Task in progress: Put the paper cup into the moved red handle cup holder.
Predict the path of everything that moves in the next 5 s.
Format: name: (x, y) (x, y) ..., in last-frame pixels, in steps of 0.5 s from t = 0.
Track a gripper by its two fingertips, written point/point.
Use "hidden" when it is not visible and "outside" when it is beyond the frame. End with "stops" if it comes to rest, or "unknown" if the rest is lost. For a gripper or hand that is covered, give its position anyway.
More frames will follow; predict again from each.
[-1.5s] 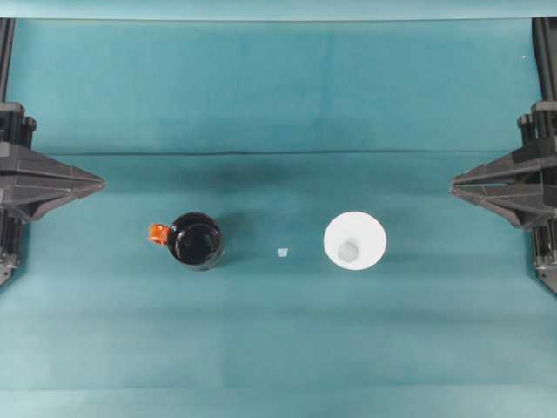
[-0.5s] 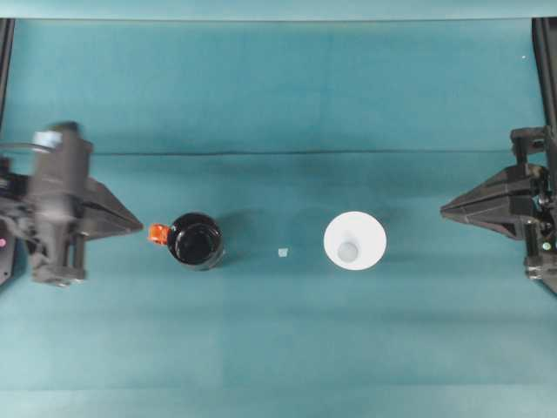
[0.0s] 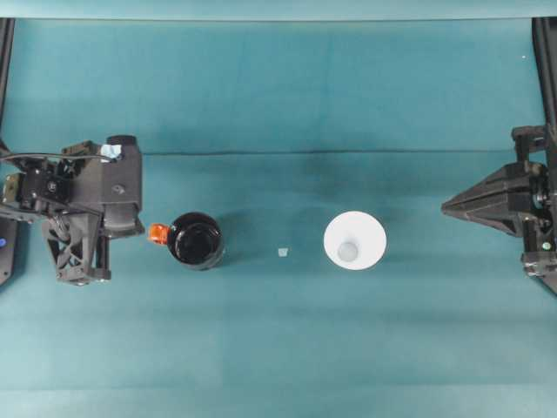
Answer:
black cup holder with red handle: (192, 240) (192, 240) (192, 240) (192, 240) (192, 240) (192, 240) (192, 234) (222, 225) (263, 231) (272, 233) (274, 236)
robot's left gripper: (149, 232)/(149, 233) (152, 225)/(152, 228) (157, 207)/(157, 261) (169, 215)/(170, 267) (173, 216)/(173, 265) (175, 233)/(175, 250) (174, 233)/(173, 248) (206, 220)/(204, 236) (248, 223)/(247, 239) (258, 230)/(256, 245) (255, 232)/(254, 247)

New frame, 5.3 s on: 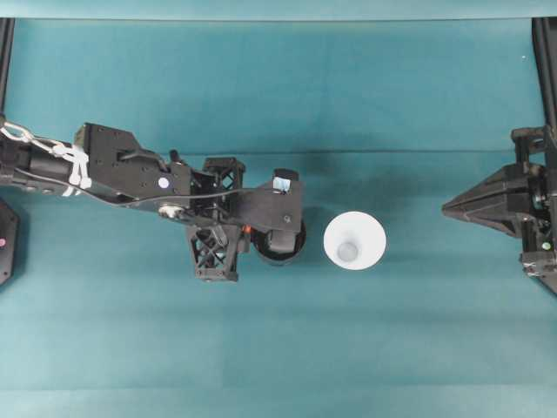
robot's left gripper: (256, 232)/(255, 247) (256, 229)/(254, 253) (262, 221)/(257, 269) (241, 209)/(236, 258) (194, 195)/(186, 250) (183, 194)/(175, 250) (170, 193)/(162, 249) (158, 191)/(151, 247) stops
robot's right gripper: (446, 210)/(446, 209) (446, 210)/(446, 209) (446, 210)/(446, 209) (446, 210)/(446, 209) (446, 210)/(446, 209) (450, 202)/(450, 198) (426, 227)/(442, 169) (375, 227)/(396, 172) (352, 235)/(373, 183) (349, 240)/(370, 190) (348, 236)/(363, 198)

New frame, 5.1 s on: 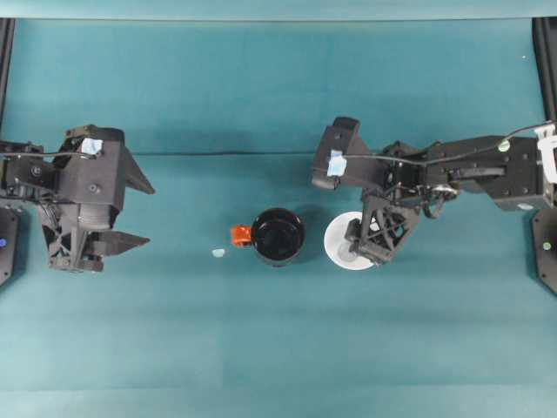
white paper cup: (355, 240) (353, 241) (346, 221) (338, 201) (310, 209) (286, 226) (282, 231) (279, 233) stops
robot's right gripper: (350, 234)/(361, 206) (353, 224)/(353, 223) (353, 217)/(353, 217) (339, 180)/(339, 180) (311, 186)/(311, 186) (288, 204)/(288, 204) (283, 212)/(283, 212) (283, 211)/(283, 211) (282, 211)/(282, 211) (267, 240)/(286, 194) (266, 241)/(285, 193)

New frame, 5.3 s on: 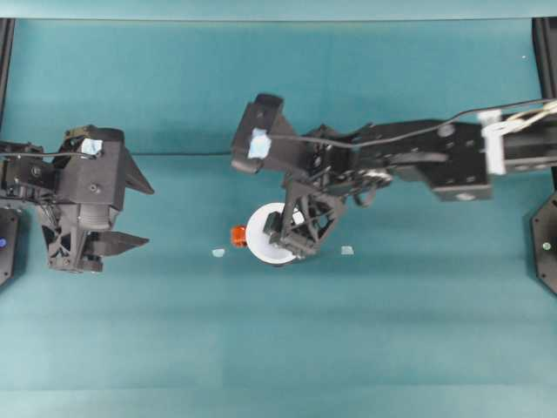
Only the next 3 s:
robot's right gripper: (265, 232)/(284, 182) (280, 216)/(296, 160) (314, 210)/(326, 152) (335, 215)/(346, 157) (336, 216)/(346, 158) (338, 221)/(347, 162) (341, 227)/(347, 166)

